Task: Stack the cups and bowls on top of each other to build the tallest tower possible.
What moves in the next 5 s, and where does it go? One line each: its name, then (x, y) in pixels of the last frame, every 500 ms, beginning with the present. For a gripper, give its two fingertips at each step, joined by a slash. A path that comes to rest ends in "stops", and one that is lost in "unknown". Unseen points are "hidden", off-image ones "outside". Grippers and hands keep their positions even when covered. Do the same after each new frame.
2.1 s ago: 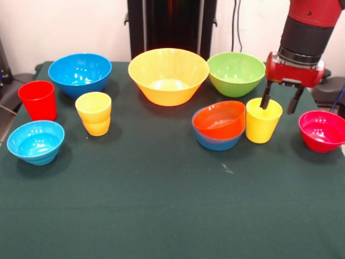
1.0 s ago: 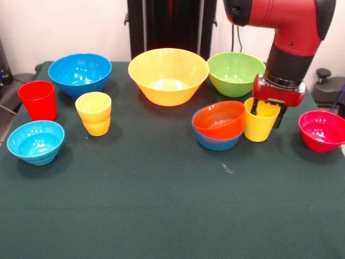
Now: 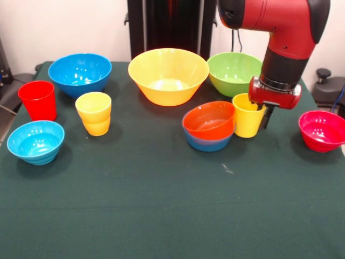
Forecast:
smooth yellow cup: (249, 115) (247, 115) (253, 111) (265, 100) (274, 80) (248, 68) (200, 72) (196, 84) (203, 92) (215, 94) (222, 95)
gripper: (260, 128)/(260, 128) (259, 129)/(259, 129) (263, 127)/(263, 127) (280, 113)/(280, 113) (291, 93)/(291, 93) (265, 82)/(265, 82) (216, 86)/(216, 86) (209, 98)/(209, 98) (217, 106)/(217, 106) (230, 106)/(230, 106) (237, 108)/(237, 108)

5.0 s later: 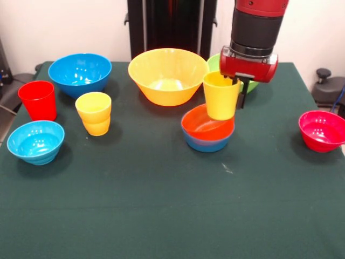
smooth yellow cup: (222, 95) (221, 103) (218, 105) (214, 106) (208, 106) (204, 107) (203, 112) (202, 114) stops
gripper: (237, 108)/(237, 108) (236, 115)/(236, 115) (233, 118)/(233, 118) (229, 118)/(229, 118) (222, 118)/(222, 118) (219, 119)/(219, 119) (217, 124)/(217, 124) (216, 125)/(214, 124) (221, 125)/(204, 121) (220, 124)/(202, 120) (220, 117)/(202, 113)

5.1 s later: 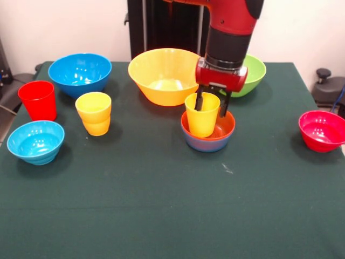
gripper: (220, 116)/(202, 112) (228, 108)/(209, 104) (235, 102)/(215, 99) (254, 94)/(233, 91) (283, 89)/(262, 87) (304, 102)/(282, 99) (293, 121)/(273, 118) (288, 123)/(268, 119) (289, 122)/(269, 118) (303, 115)/(282, 111) (322, 115)/(300, 111)

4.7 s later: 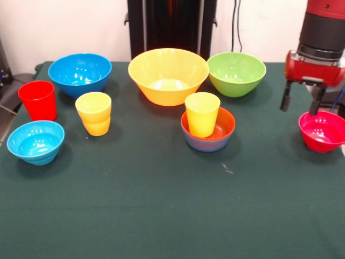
pinkish-red bowl: (323, 131) (323, 131) (323, 131) (323, 131) (314, 130) (308, 128) (310, 128) (318, 131) (326, 137) (330, 141) (331, 141)
gripper: (310, 115)/(289, 111) (326, 114)/(304, 111) (323, 117)/(302, 113) (306, 128)/(286, 123) (297, 135)/(279, 130) (293, 137)/(275, 132) (297, 136)/(280, 132) (311, 138)/(292, 133) (320, 140)/(301, 136) (322, 144)/(302, 139) (318, 145)/(299, 140)

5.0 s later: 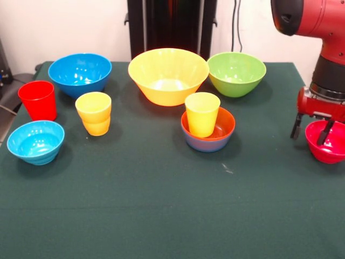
pinkish-red bowl: (330, 141) (332, 142) (333, 141) (321, 123) (280, 69) (234, 10) (214, 6) (214, 28) (217, 49) (219, 60) (213, 67)
gripper: (318, 145)/(299, 140) (313, 144)/(309, 143) (313, 145)/(310, 144) (298, 116)/(298, 116) (241, 52)/(241, 52) outside (186, 2)/(186, 2) (186, 32)/(186, 32) (195, 46)/(195, 46) (199, 58)/(199, 58) (190, 66)/(190, 66)

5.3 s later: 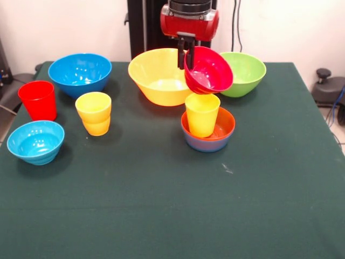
pinkish-red bowl: (208, 71) (209, 74) (217, 77) (225, 78) (224, 85) (224, 92) (223, 92) (224, 89) (224, 83) (217, 82) (205, 85)
gripper: (186, 69)/(186, 69) (189, 73)/(189, 73) (199, 76)/(199, 76) (203, 78)/(203, 78) (202, 86)/(202, 86) (202, 91)/(202, 91) (202, 92)/(202, 92) (203, 88)/(203, 88) (202, 79)/(202, 79) (192, 81)/(192, 81) (180, 82)/(180, 82)

